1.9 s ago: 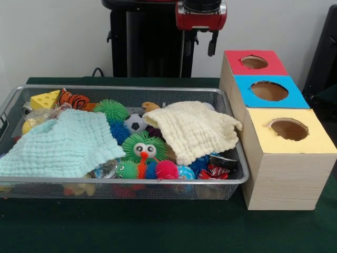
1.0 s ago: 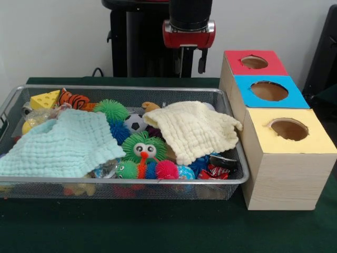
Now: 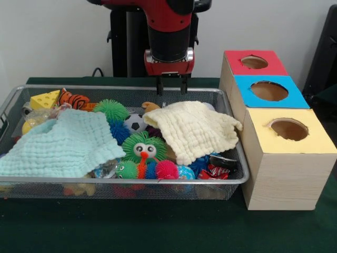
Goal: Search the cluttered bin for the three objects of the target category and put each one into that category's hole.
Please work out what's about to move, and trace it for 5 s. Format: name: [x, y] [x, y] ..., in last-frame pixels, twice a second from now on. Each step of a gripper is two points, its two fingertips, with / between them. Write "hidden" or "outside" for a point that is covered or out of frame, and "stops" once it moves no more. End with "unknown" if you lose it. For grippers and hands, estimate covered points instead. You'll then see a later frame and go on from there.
gripper: [179, 96]/[162, 97] [181, 106]/[163, 108] [178, 106]/[159, 108] [164, 96]/[144, 98] [159, 98]/[137, 100] [162, 100]/[141, 102] [187, 91]/[167, 94] [214, 90]/[195, 94] [220, 96]/[201, 100] [220, 102]/[201, 106] [214, 102]/[194, 106]

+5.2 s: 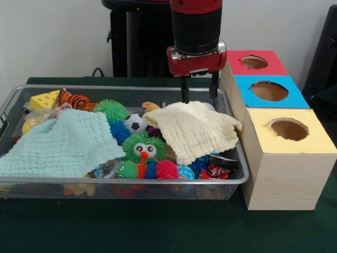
cream cloth: [193, 130] [193, 130] [193, 130] [195, 129] [197, 128] [199, 124] [181, 102] [165, 103] [150, 106] [129, 97] [105, 86]
gripper: [208, 100]/[188, 104] [193, 110]/[173, 113] [187, 128]/[168, 131] [187, 127]/[173, 129] [183, 126]/[177, 127] [183, 111]/[183, 111] [171, 74]/[171, 74] [147, 73]/[147, 73] [133, 80]/[133, 80] [115, 59]/[115, 59] [86, 45]/[86, 45]

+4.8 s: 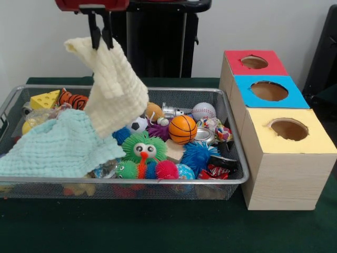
cream cloth: [111, 85] [95, 86] [90, 107] [94, 113] [94, 139] [94, 151] stops
gripper: [97, 48]/[97, 48] [78, 44]/[78, 44] [74, 64]/[74, 64] [81, 75]/[80, 75] [103, 79]/[81, 81] [98, 79]/[98, 79] [119, 75]/[119, 75] [147, 77]/[147, 77] [152, 85]/[152, 85] [151, 95]/[151, 95] [165, 97]/[165, 97]

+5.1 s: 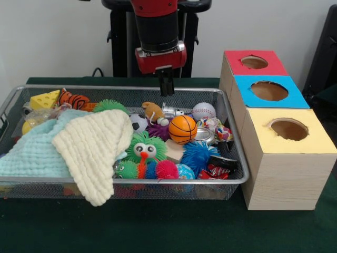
gripper: [167, 97]/[167, 97] [170, 97]/[170, 97] [173, 93]/[157, 96] [165, 95]/[149, 97] [164, 99]/[147, 102] [166, 105]/[150, 108] [167, 106]/[151, 109] [169, 103]/[154, 106] [176, 101]/[159, 105] [181, 112]/[165, 116] [181, 115]/[164, 119]

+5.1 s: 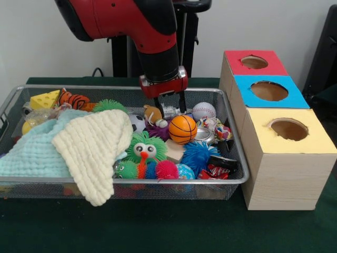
small brown plush animal: [153, 114] [147, 113] [151, 112] [152, 112] [153, 111] [147, 110] [146, 111] [150, 113] [157, 117] [158, 116] [155, 112]
gripper: [180, 114]/[163, 119] [171, 106]/[154, 109] [164, 97]/[146, 101] [170, 101]/[153, 105] [173, 105]/[157, 109] [160, 107]/[143, 111] [155, 104]/[138, 108] [164, 106]/[149, 109] [161, 114]/[161, 114] [162, 114]/[162, 114] [160, 80]/[160, 80]

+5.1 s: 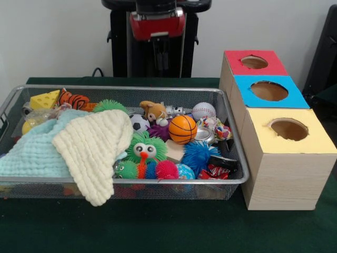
gripper: [162, 67]/[162, 67] [171, 49]/[171, 49] [175, 59]/[175, 59] [177, 79]/[177, 79] [176, 89]/[176, 89] [176, 93]/[173, 94] [181, 92]/[166, 96] [179, 97]/[163, 101] [174, 110]/[157, 114] [171, 114]/[154, 118] [168, 114]/[152, 118]

